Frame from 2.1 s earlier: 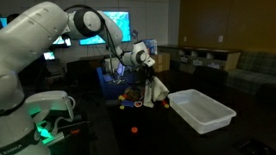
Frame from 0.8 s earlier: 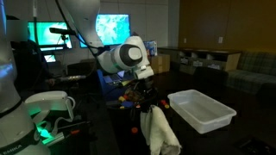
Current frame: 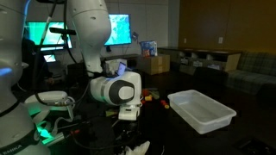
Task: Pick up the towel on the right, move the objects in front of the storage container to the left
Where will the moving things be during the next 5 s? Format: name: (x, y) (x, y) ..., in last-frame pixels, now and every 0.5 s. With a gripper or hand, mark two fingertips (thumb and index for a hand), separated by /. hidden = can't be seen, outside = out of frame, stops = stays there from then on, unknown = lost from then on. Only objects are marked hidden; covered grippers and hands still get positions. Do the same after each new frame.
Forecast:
white towel: (138, 153) (137, 153) (138, 152) (142, 151) (147, 146) (142, 140) (137, 130) (133, 121) (133, 117) (141, 121) (148, 125)
orange cap: hidden (135, 130) hidden hidden hidden hidden hidden hidden hidden hidden (116, 108)
human hand: outside (28, 70)/(30, 72) (33, 70)/(36, 73) (38, 71)/(42, 73) (41, 69)/(44, 71) (44, 67)/(48, 69) (49, 66)/(53, 68) (53, 65)/(57, 67) (56, 65)/(60, 67) (55, 66)/(58, 67) (53, 66)/(57, 68)
gripper: outside outside outside (136, 147)/(138, 146) (140, 139)/(142, 138) (130, 134)/(132, 133) (125, 125)/(126, 124) (124, 115)/(125, 115) (123, 110)/(124, 109) (128, 114)/(129, 113) (140, 121)/(141, 121)

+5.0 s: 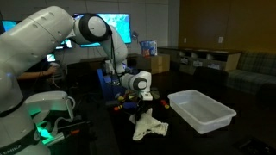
white towel: (148, 125) (162, 127) (171, 126) (173, 122) (171, 117) (169, 113) (167, 111) (165, 108) (164, 107) (166, 109) (168, 115)
human hand: (53, 66)/(57, 68) (60, 67)/(64, 69) (66, 68)/(70, 69) (68, 68)/(73, 69) (71, 66)/(75, 67) (73, 65)/(76, 67) (74, 66)/(78, 68) (75, 67)/(79, 68) (76, 68)/(79, 69) outside outside
gripper: (140, 121)/(141, 121) (155, 124)/(155, 123) (163, 121)/(164, 120) (166, 117)/(166, 116) (165, 113)/(165, 112) (160, 108)/(160, 107) (160, 108)/(160, 107) (160, 106)/(160, 105) (157, 103)/(157, 103) (159, 108)/(160, 107) (159, 111)/(159, 110)

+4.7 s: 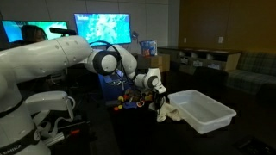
white towel: (167, 111) (168, 119) (171, 128) (173, 136) (175, 135) (172, 110) (180, 97) (189, 84) (199, 86) (201, 104) (202, 114)
human hand: outside outside outside (44, 64)/(47, 65) outside (49, 36)/(53, 38) (60, 36)/(64, 38) (73, 35)/(77, 37) (84, 41)/(88, 42) outside outside
gripper: (159, 109)/(160, 108) (158, 115)/(159, 114) (160, 127)/(161, 126) (162, 131)/(163, 131) (167, 124)/(167, 124) (169, 101)/(169, 101) (171, 80)/(172, 80) (183, 69)/(183, 69) (197, 74)/(197, 74) (199, 84)/(200, 83) (195, 85)/(195, 82)

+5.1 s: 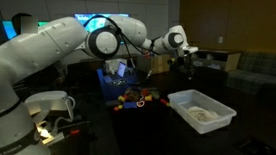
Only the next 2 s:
gripper: (193, 82)/(192, 79) (181, 72)/(178, 71) (164, 72)/(162, 71) (149, 73)/(150, 72) (134, 73)/(135, 72)

